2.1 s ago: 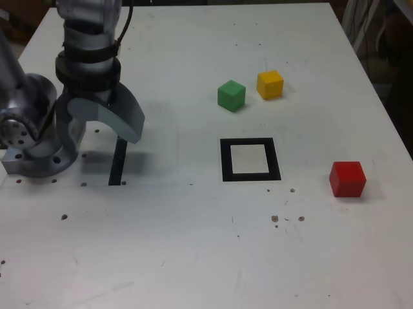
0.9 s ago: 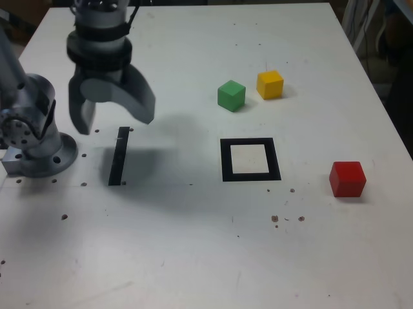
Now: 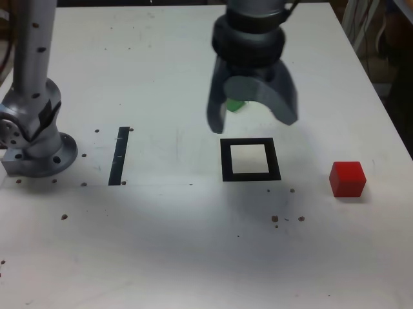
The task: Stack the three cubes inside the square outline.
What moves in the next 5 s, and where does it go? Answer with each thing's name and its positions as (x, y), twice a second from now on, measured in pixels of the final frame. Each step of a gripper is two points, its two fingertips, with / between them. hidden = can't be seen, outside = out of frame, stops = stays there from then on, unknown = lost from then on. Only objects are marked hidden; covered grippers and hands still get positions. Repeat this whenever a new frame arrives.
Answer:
red cube: (348, 179) (348, 179) (348, 179) (348, 179) (348, 179) (348, 179) (341, 171) (300, 129) (254, 129) (241, 139) (244, 143)
gripper: (282, 134)/(221, 123) (346, 173)/(280, 158) (388, 180)/(317, 168) (378, 190)/(317, 177) (370, 191)/(324, 182) (362, 196)/(330, 190) (346, 188)/(334, 186) (298, 137)/(286, 134) (244, 139)/(233, 136) (239, 148)/(229, 145) (242, 153)/(231, 152)

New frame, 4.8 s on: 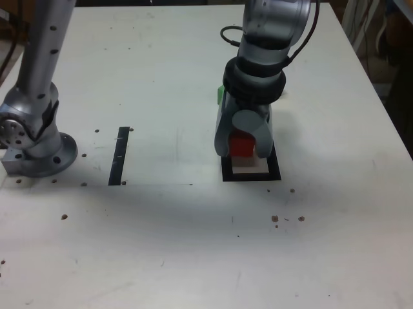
red cube: (242, 140) (248, 147) stops
gripper: (241, 151)/(231, 149) (248, 157)/(237, 156) (274, 163)/(235, 159) (280, 140)/(225, 130) (278, 58)/(227, 49) (281, 64)/(240, 40) (276, 96)/(248, 61) (280, 101)/(252, 68) (283, 104)/(255, 76) (275, 97)/(256, 77) (266, 92)/(257, 83)

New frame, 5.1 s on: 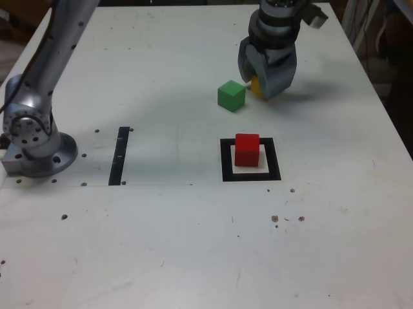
yellow cube: (264, 86) (264, 55) (247, 48) (226, 89) (239, 106) (243, 115) (245, 126) (247, 132) stops
gripper: (266, 92)/(258, 84) (277, 57)/(266, 51) (250, 52)/(242, 49) (224, 96)/(215, 94) (236, 110)/(228, 110) (236, 121)/(227, 120) (242, 132)/(231, 131) (261, 140)/(234, 137) (267, 140)/(231, 135) (280, 131)/(226, 124) (232, 63)/(181, 53)

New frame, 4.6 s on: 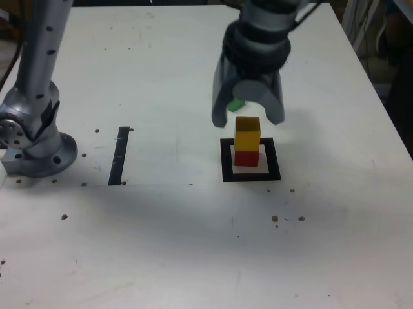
green cube: (231, 95) (231, 95) (231, 95) (231, 95) (231, 95) (230, 92) (234, 75) (229, 71) (232, 87) (237, 100) (246, 106)
gripper: (279, 124)/(223, 116) (228, 65)/(179, 53) (238, 94)/(197, 72) (241, 115)/(207, 95) (232, 110)/(214, 101) (225, 104)/(220, 102) (235, 75)/(230, 73) (223, 83)/(218, 82) (224, 110)/(218, 109) (229, 110)/(223, 109) (240, 117)/(233, 116)

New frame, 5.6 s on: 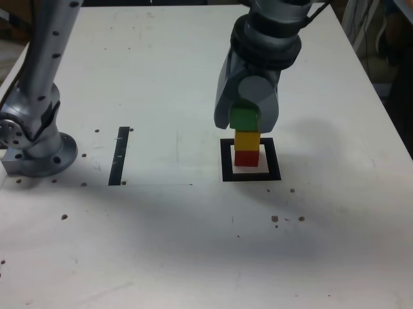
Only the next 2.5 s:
gripper: (246, 126)/(230, 122) (271, 132)/(229, 122) (286, 129)/(228, 116) (234, 86)/(170, 75) (172, 111)/(112, 101) (131, 142)/(75, 128)

